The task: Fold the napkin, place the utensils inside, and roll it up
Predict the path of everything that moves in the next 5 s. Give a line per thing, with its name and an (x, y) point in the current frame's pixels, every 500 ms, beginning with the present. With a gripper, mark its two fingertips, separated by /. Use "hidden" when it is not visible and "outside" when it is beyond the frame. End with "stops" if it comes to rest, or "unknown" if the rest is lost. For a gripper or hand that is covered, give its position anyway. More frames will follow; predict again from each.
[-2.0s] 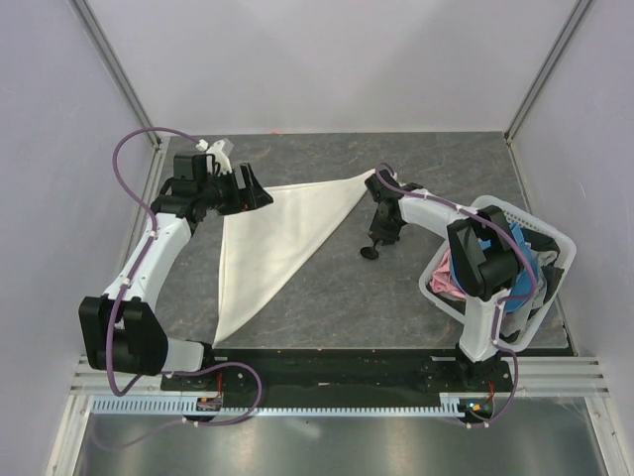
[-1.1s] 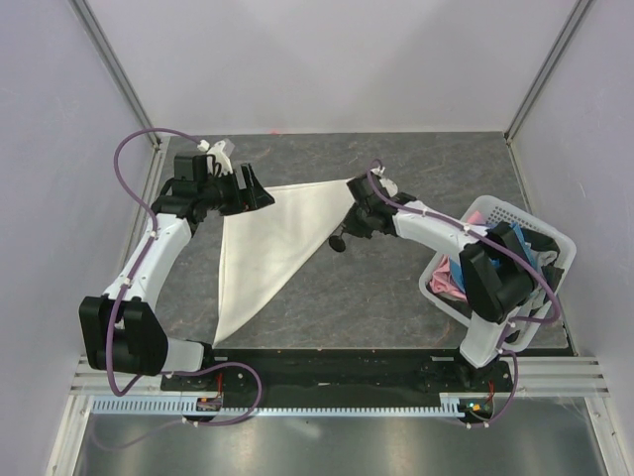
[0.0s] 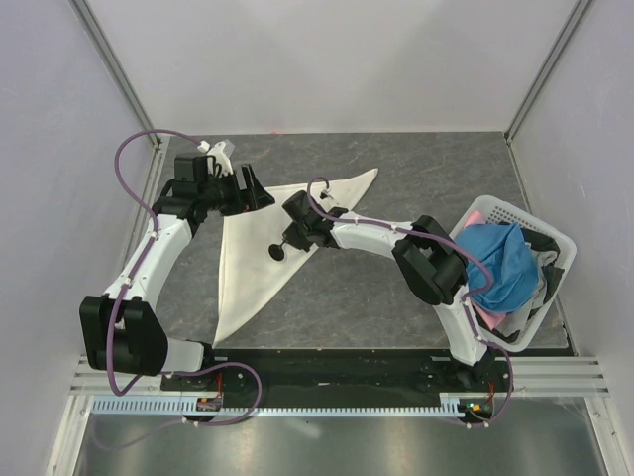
white cloth napkin: (274, 238) (274, 238) (274, 238) (274, 238) (274, 238) (274, 238) (274, 238) (274, 238) (274, 238) (275, 238) (291, 229)
black spoon: (290, 235) (288, 236) (289, 241) (288, 240) (288, 240) (288, 240) (288, 240) (288, 240) (288, 240) (289, 239) (305, 231)
robot's right gripper: (287, 239)/(287, 239) (286, 241)/(286, 241) (287, 247)/(287, 247) (282, 241)/(289, 247) (321, 196)/(330, 202) (370, 177)/(379, 183) (371, 178)/(379, 184) (371, 175)/(378, 181) (373, 175)/(377, 178) (374, 175)/(374, 175) (387, 172)/(387, 172)

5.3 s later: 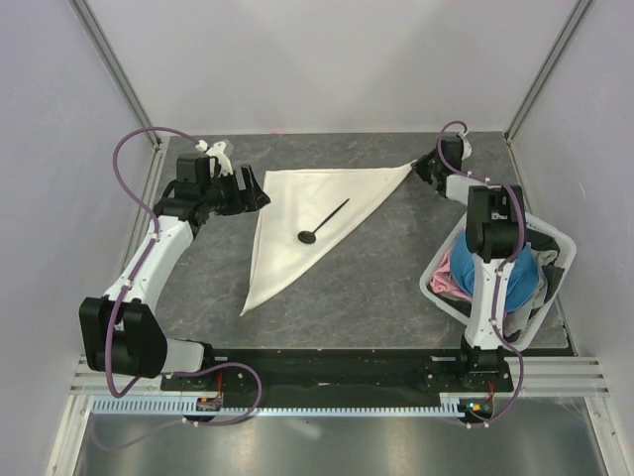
white cloth napkin: (310, 220) (310, 220) (305, 224) stops
robot's left gripper: (244, 203)/(269, 200) (244, 203)/(268, 200) (244, 203)/(269, 200) (244, 203)/(269, 199) (245, 203)/(270, 200) (245, 204)/(270, 201) (237, 261)/(260, 250) (244, 298)/(259, 283) (244, 313)/(254, 301) (246, 312)/(250, 306) (248, 296)/(248, 296)
robot's right gripper: (412, 165)/(412, 165) (378, 150)/(378, 150) (332, 191)/(332, 191) (316, 209)/(316, 209) (311, 224)/(311, 224) (306, 230)/(314, 231) (313, 218)/(322, 217) (340, 210)/(348, 212) (341, 204)/(348, 206) stops

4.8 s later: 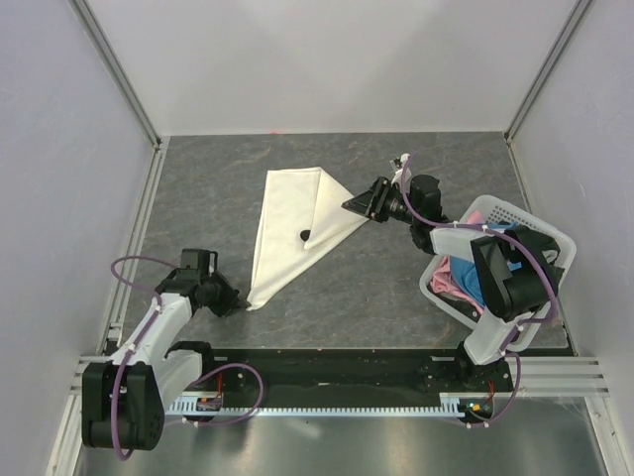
robot's left gripper: (248, 304)/(248, 304) (253, 272)/(253, 272) (232, 291)/(256, 271) (180, 245)/(201, 222) (179, 243)/(201, 222) (183, 240)/(205, 220) stops
robot's right gripper: (344, 205)/(350, 208) (345, 206)/(351, 208) (323, 236)/(331, 233) (265, 304)/(271, 286) (254, 330)/(257, 309) (251, 321)/(253, 300) (248, 318)/(249, 298) (247, 311)/(248, 303) (247, 306)/(247, 306) (253, 263)/(253, 263) (290, 214)/(290, 214)

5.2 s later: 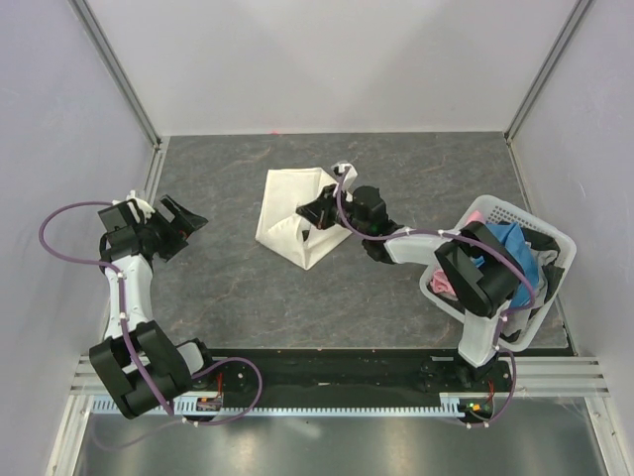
white cloth napkin: (308, 215) (309, 210) (311, 210) (312, 210) (312, 210) (312, 210) (312, 210) (312, 211) (318, 218) (320, 231) (320, 235)
robot's left gripper: (186, 241)/(205, 221) (186, 241)/(204, 220) (187, 241)/(205, 220) (187, 241)/(205, 220) (188, 241)/(205, 220) (188, 241)/(206, 220) (189, 242)/(206, 221) (190, 241)/(207, 221) (215, 244)/(234, 228) (259, 274)/(274, 262) (272, 277)/(283, 267)
robot's right gripper: (298, 210)/(298, 210) (319, 194)/(319, 194) (341, 193)/(341, 193) (350, 202)/(350, 202) (351, 204)/(358, 205) (354, 199)/(371, 200) (352, 201)/(369, 201) (359, 209)/(359, 209) (364, 238)/(364, 238) (356, 263)/(356, 263) (356, 263)/(356, 263)

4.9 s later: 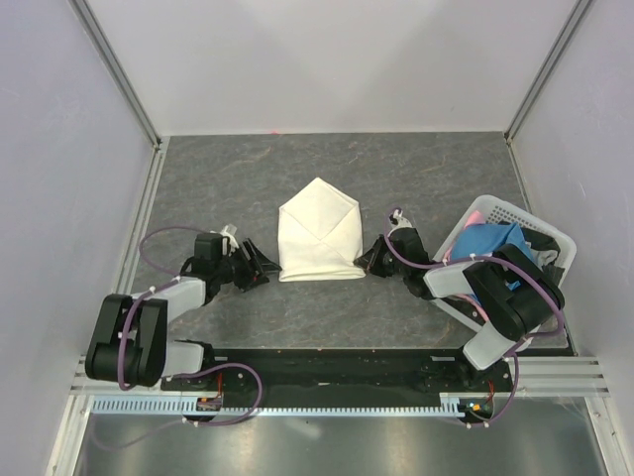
robot's left gripper: (268, 278)/(280, 268) (278, 274)/(286, 266) (285, 273)/(288, 271) (290, 267)/(290, 267) (293, 264)/(293, 264) (290, 268)/(290, 268) (288, 269)/(288, 269) (286, 268)/(286, 268) (285, 269)/(285, 269) (277, 268)/(287, 254) (257, 271)/(272, 256)
robot's right gripper: (356, 263)/(356, 263) (356, 263)/(356, 263) (358, 262)/(358, 262) (373, 254)/(391, 254) (323, 280)/(338, 265) (296, 291)/(307, 271) (287, 284)/(296, 265) (296, 277)/(305, 259) (309, 272)/(312, 265) (307, 271)/(307, 271) (305, 271)/(305, 271)

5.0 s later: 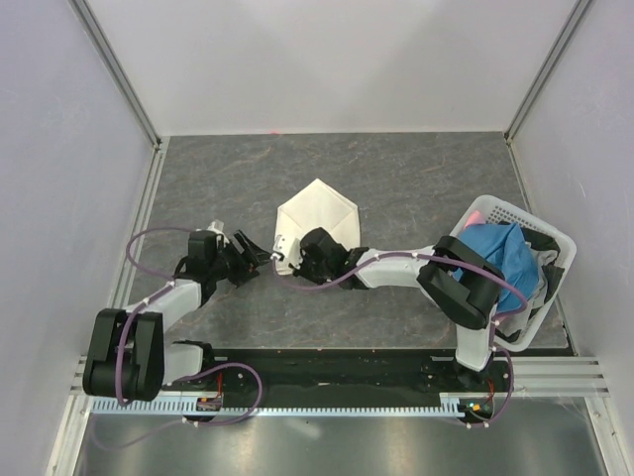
robot's left gripper: (258, 271)/(272, 256) (255, 256)/(272, 248) (270, 254)/(288, 256) (282, 254)/(300, 260) (288, 252)/(303, 257) (293, 251)/(293, 251) (286, 254)/(286, 254) stops
robot's right gripper: (305, 271)/(305, 271) (303, 270)/(303, 270) (308, 272)/(308, 272) (311, 272)/(311, 272) (311, 272)/(311, 272) (311, 271)/(311, 271) (311, 258)/(316, 256) (321, 266)/(331, 250) (317, 274)/(325, 255) (322, 280)/(329, 262) (326, 275)/(326, 275)

